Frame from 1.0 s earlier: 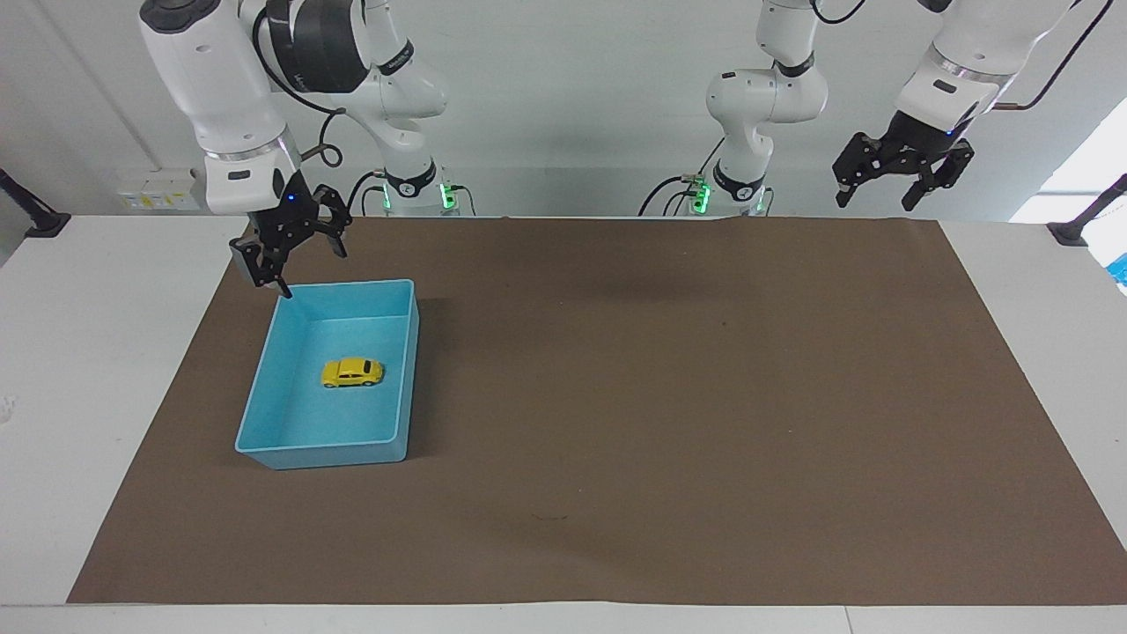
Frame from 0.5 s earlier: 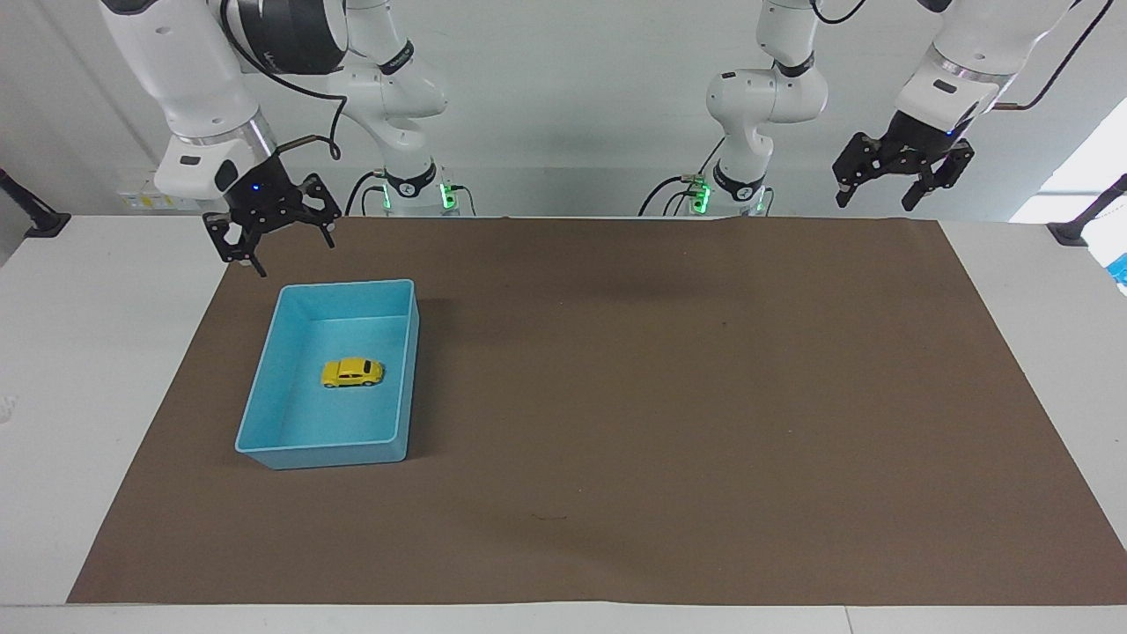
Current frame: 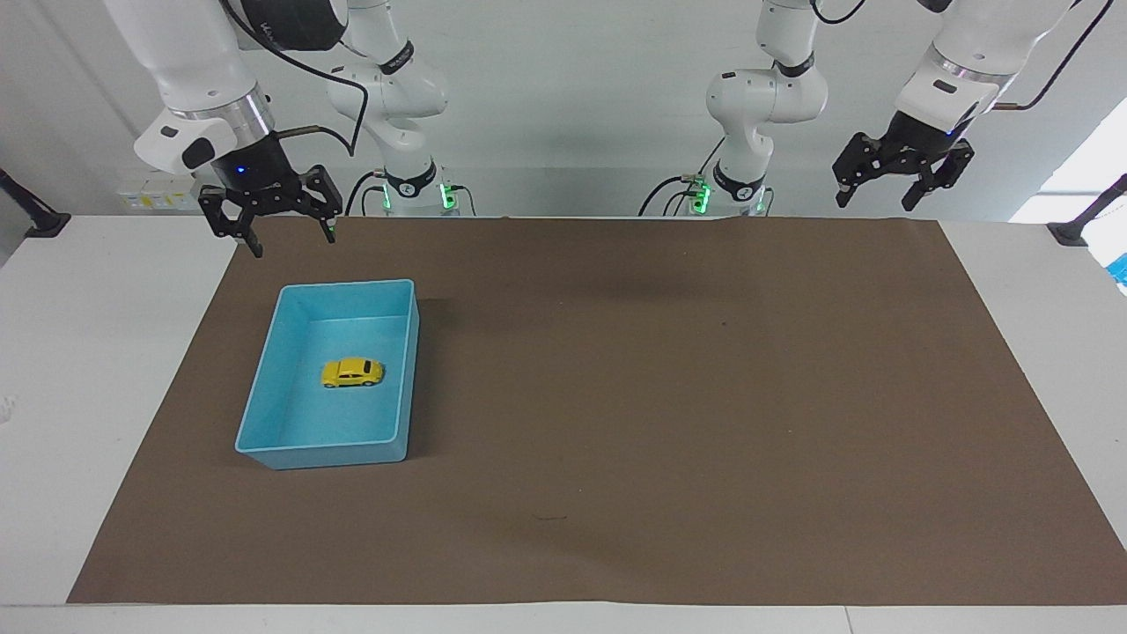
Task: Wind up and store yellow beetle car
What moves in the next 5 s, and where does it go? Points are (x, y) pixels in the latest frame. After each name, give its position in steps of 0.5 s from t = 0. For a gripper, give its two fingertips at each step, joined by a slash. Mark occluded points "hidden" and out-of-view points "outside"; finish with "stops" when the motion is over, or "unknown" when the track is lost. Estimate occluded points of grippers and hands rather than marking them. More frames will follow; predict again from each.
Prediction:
robot's right gripper: (261, 252)/(329, 239) (261, 230)/(327, 227) (251, 220)/(316, 218) stops

